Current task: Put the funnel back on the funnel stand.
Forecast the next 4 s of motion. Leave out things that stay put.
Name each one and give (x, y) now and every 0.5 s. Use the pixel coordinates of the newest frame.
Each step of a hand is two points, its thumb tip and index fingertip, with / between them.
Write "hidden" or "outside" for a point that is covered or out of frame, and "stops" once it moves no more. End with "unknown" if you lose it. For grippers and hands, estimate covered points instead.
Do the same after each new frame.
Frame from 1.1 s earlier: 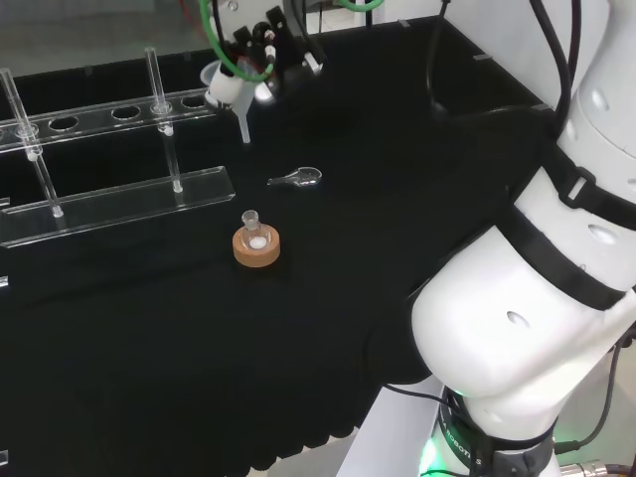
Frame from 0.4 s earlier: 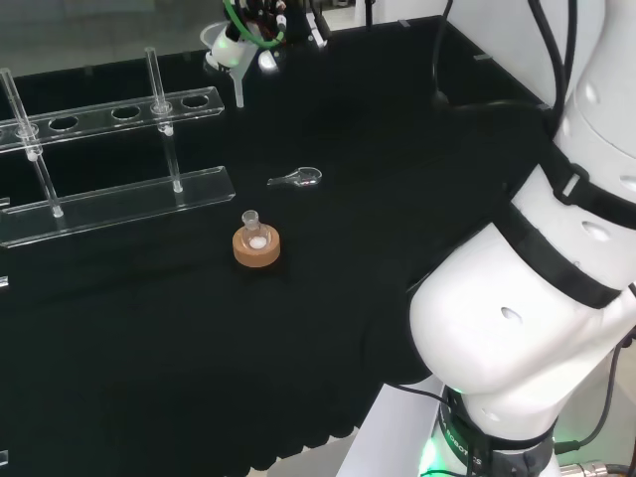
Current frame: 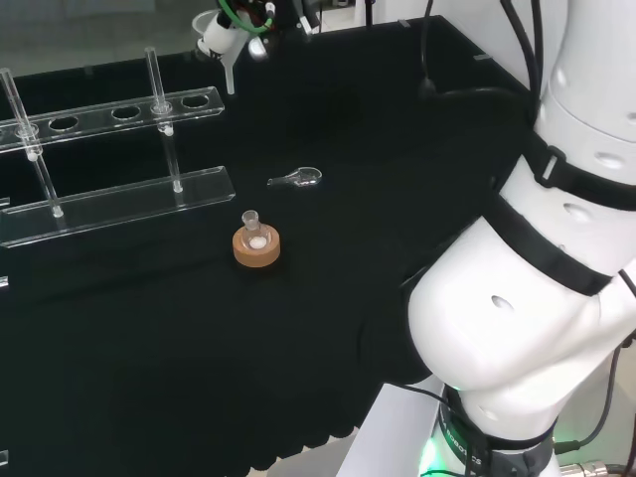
translucent plastic funnel: (222, 41) (210, 34) (194, 41) (190, 54) (187, 68) (191, 83) (193, 92) stops
five-fingered robot hand: (201, 53)/(230, 31) (193, 45)/(219, 24) (179, 52)/(204, 30) (175, 66)/(199, 43) (172, 82)/(196, 58) (174, 96)/(201, 71) (173, 103)/(205, 76) (182, 92)/(224, 64) (199, 77)/(250, 52)

